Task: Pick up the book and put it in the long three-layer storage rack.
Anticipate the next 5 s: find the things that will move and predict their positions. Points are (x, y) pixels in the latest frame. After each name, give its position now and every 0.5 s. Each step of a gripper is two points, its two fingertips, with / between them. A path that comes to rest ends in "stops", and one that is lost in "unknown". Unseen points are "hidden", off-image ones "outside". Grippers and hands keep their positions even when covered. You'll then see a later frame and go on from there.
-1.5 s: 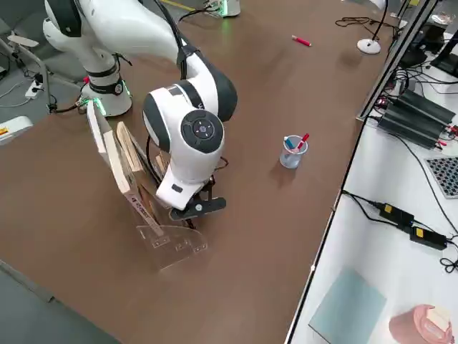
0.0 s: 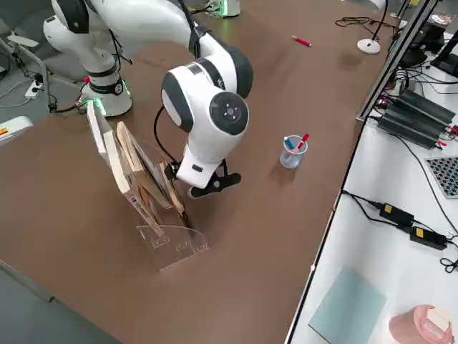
robot's right gripper: (177, 175)/(206, 166) (186, 169)/(211, 153) (204, 166)/(222, 145) (221, 161)/(234, 139) (233, 158)/(244, 136) (244, 150)/(255, 128) (251, 141)/(263, 120) (264, 118)/(275, 100) (269, 99)/(279, 82) (264, 85)/(274, 69) (257, 65)/(268, 49)

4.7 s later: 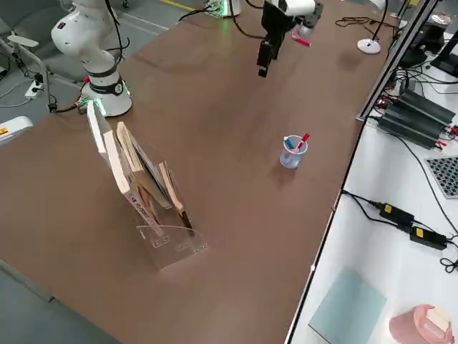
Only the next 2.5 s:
robot's right gripper: (263, 74)/(273, 58) (253, 63)/(264, 48) (247, 68)/(259, 53) (237, 58)/(250, 43) (236, 49)/(248, 34) (235, 51)/(248, 36)

